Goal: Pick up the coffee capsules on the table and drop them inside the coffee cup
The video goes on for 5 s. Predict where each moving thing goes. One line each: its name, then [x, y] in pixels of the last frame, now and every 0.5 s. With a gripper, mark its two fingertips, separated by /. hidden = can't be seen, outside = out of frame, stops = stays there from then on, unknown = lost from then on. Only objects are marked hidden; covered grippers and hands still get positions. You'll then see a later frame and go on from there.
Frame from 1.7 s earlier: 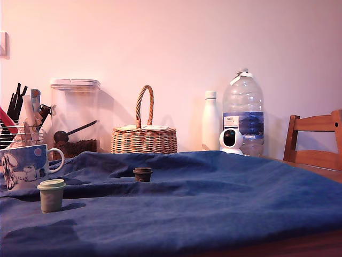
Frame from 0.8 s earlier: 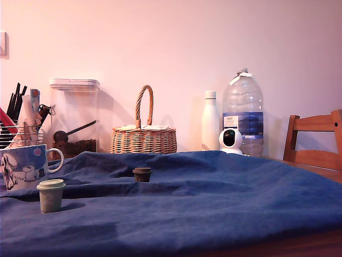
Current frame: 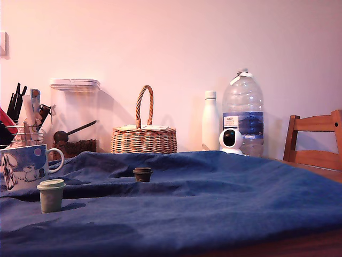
green coffee capsule: [52, 196] [52, 196] [52, 196] [52, 196] [52, 196] [52, 196] [52, 196] [51, 196] [55, 188] [62, 146] [61, 98]
gripper: outside/[3, 135] outside/[24, 126] outside/[16, 148] [2, 167]/[29, 162] [7, 178]/[35, 174] [16, 191]/[43, 189] [34, 195]/[60, 195] [44, 205]/[68, 207] [55, 202]/[65, 203] [75, 147]/[84, 146] [30, 96]/[41, 96]

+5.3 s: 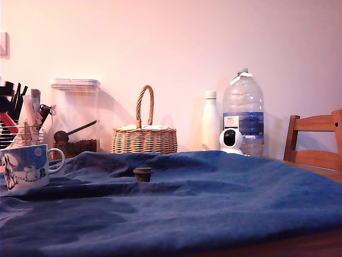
green coffee capsule: hidden [6, 95] [14, 107] [20, 120] [17, 128] [20, 145] hidden hidden hidden hidden hidden
gripper: outside/[12, 107] [4, 106]/[16, 105] [19, 128]/[30, 127] [19, 133]/[30, 131] [14, 140]/[26, 139] [11, 141]/[29, 138] [7, 142]/[34, 137] [18, 138]/[24, 137] [52, 103]/[52, 103] [100, 85]/[100, 85] [122, 102]/[122, 102]

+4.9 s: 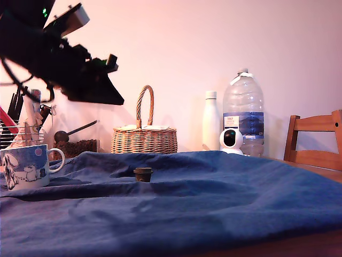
gripper: [121, 101]/[121, 101] [111, 131]/[111, 131] [108, 135]/[113, 134] [106, 124]/[127, 121] [113, 141]/[134, 140] [118, 154]/[139, 154] [126, 162]/[147, 162] [132, 170]/[153, 170] [135, 179]/[155, 179] [136, 175]/[156, 176] [140, 174]/[153, 174]

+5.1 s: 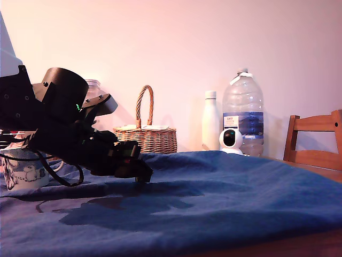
brown coffee capsule: [143, 176] [143, 175] [143, 171] [135, 134] [94, 123] [56, 118] [24, 122] [18, 131] [18, 130] [16, 126] [10, 128]
gripper: [141, 174]/[152, 174] [141, 173]/[152, 174] [141, 170]/[152, 170] [130, 127]/[141, 126] [93, 113]/[104, 111] [56, 120]/[68, 118] [22, 118]/[35, 116] [12, 127]/[27, 125] [13, 125]/[27, 123] [11, 122]/[25, 120] [5, 123]/[20, 121]

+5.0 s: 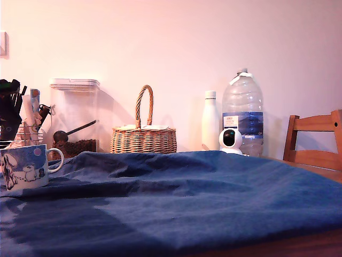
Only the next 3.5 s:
gripper: [5, 123]/[20, 121] [0, 126]/[25, 122] [13, 124]/[25, 121] [20, 91]/[20, 91] [17, 81]/[17, 81] outside outside outside

